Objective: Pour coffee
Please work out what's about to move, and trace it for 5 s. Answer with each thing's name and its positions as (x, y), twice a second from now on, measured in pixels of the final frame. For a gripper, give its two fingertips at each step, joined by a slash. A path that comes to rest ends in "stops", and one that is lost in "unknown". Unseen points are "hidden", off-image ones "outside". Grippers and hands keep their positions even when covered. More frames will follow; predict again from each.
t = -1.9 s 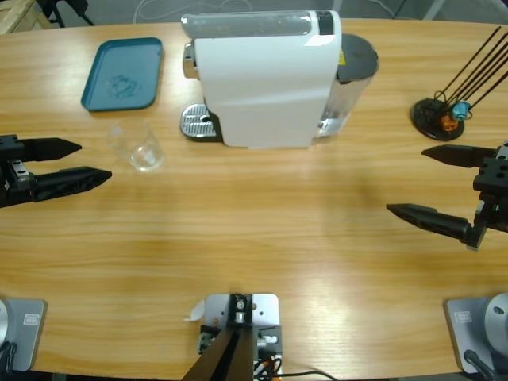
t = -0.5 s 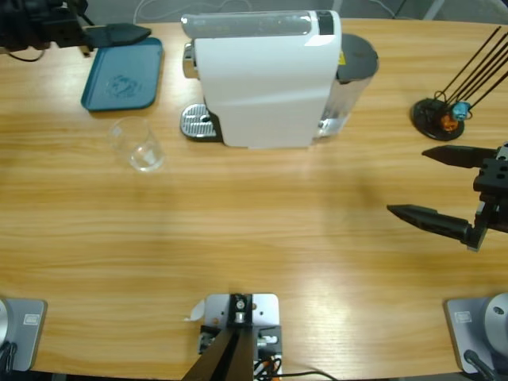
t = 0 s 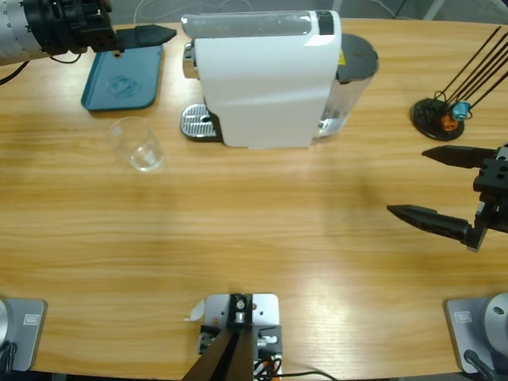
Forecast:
silver coffee machine lever: (246, 25) (246, 25) (247, 24) (256, 22) (278, 18) (301, 14) (306, 13) stops
robot's left gripper: (155, 29)/outside (163, 11)/outside (166, 12)/(166, 12) (165, 3)/(165, 3) outside outside outside/(9, 58) (1, 104)/(46, 126) (4, 105)/(51, 126) (5, 104)/(52, 124) (8, 105)/(55, 126)
robot's right gripper: (412, 212)/(443, 160) (412, 212)/(443, 160) (412, 212)/(443, 160) (412, 212)/(443, 160) (412, 213)/(443, 160) (413, 214)/(443, 161) (438, 179)/(473, 139) outside (471, 114)/(496, 116) (457, 112)/(481, 114) (458, 110)/(483, 112)

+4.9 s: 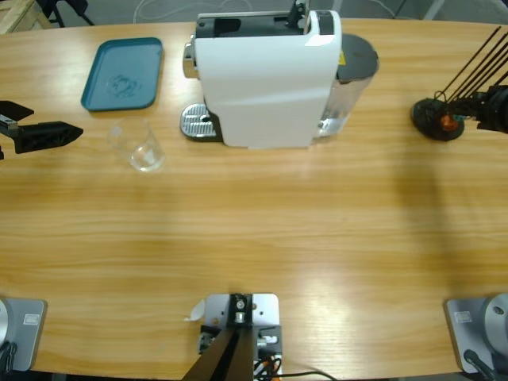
robot's right gripper: (459, 111)/(484, 113) (455, 111)/(478, 113) (468, 113)/(468, 113) (475, 115)/(475, 115) (506, 79)/outside (492, 105)/outside (467, 114)/(484, 116) (461, 116)/(477, 117) (458, 117)/(474, 119) (464, 118)/(464, 118) (465, 116)/(465, 116)

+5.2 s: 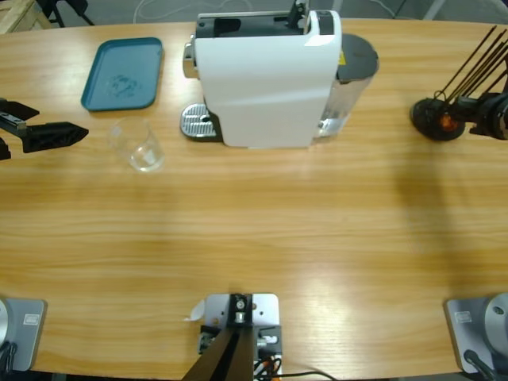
blue coffee capsule: hidden (506, 63) hidden (306, 62) (218, 21) (214, 14) (210, 11) (215, 8) (218, 9) (216, 16) hidden
robot's right gripper: (468, 117)/(468, 117) outside outside (341, 59)/(341, 59) (225, 9)/(225, 9) outside (227, 8)/(227, 8) outside (239, 3)/(239, 3) (236, 12)/(236, 12) (235, 47)/outside

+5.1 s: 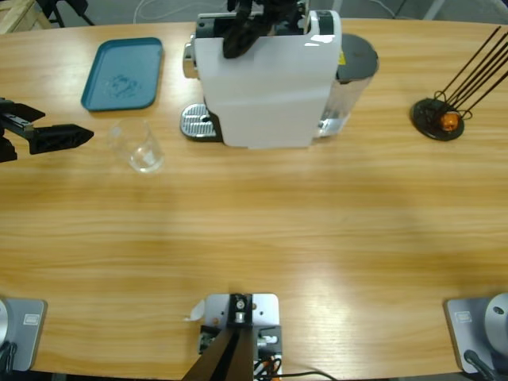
silver coffee machine lever: (306, 13) (306, 13) (306, 13) (306, 13) (302, 12) (295, 11) (281, 9) (244, 13) (243, 17) (244, 21) (246, 25)
robot's left gripper: (22, 108)/(68, 128) (22, 108)/(68, 128) (22, 108)/(69, 129) (23, 109)/(69, 129) (23, 108)/(70, 129) (23, 108)/(70, 129) (23, 109)/(70, 129) (26, 110)/(72, 131) (31, 113)/(76, 134) stops
robot's right gripper: (237, 54)/outside outside outside outside outside outside outside outside (224, 7)/(224, 7) (224, 15)/(224, 15) (204, 38)/(204, 38)

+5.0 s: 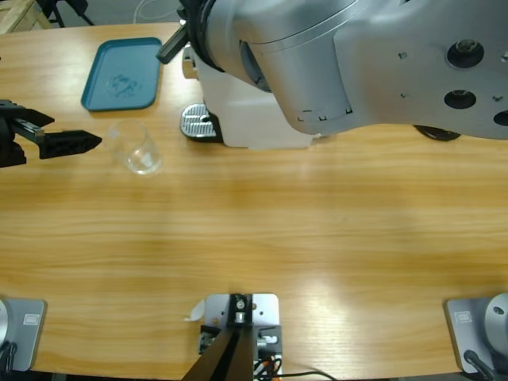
clear glass cup: (133, 147) (132, 148) (132, 148) (132, 148) (139, 146) (138, 146) (139, 144) (146, 135) (158, 122) (171, 108) (182, 106)
robot's left gripper: (33, 114)/(78, 135) (32, 113)/(78, 134) (39, 110)/(83, 132) (75, 142)/(112, 166) (106, 136)/(144, 156) (117, 127)/(155, 145) (126, 130)/(153, 142) (133, 119)/(157, 133) (136, 84)/(162, 101) (163, 89)/(185, 105) (168, 85)/(197, 108)
robot's right gripper: (204, 38)/(204, 38) (184, 52)/(231, 4) (375, 127)/(420, 58) (410, 196)/(445, 130) (406, 208)/(440, 144) (410, 211)/(443, 147) (411, 211)/(444, 147) (413, 212)/(446, 148) (421, 212)/(454, 147) (422, 211)/(455, 147) (424, 204)/(459, 144)

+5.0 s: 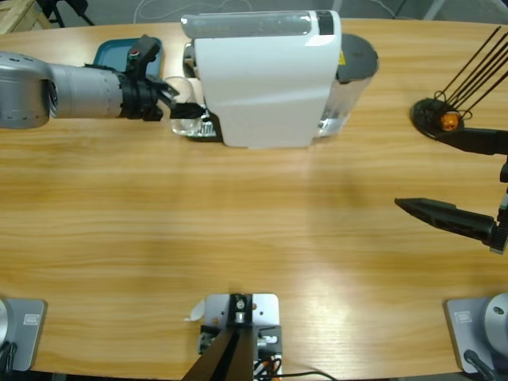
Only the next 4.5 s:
robot's left gripper: (168, 85)/(197, 108) (172, 92)/(200, 114) (174, 92)/(201, 115) (165, 85)/(194, 110) (118, 68)/(150, 91) (42, 82)/(78, 111) (13, 95)/(58, 122) stops
robot's right gripper: (424, 204)/(459, 144) (424, 204)/(459, 144) (424, 204)/(459, 144) (424, 206)/(458, 146) (423, 210)/(457, 150) (425, 165)/(455, 121) (426, 39)/(426, 39) outside outside (338, 3)/(338, 3)

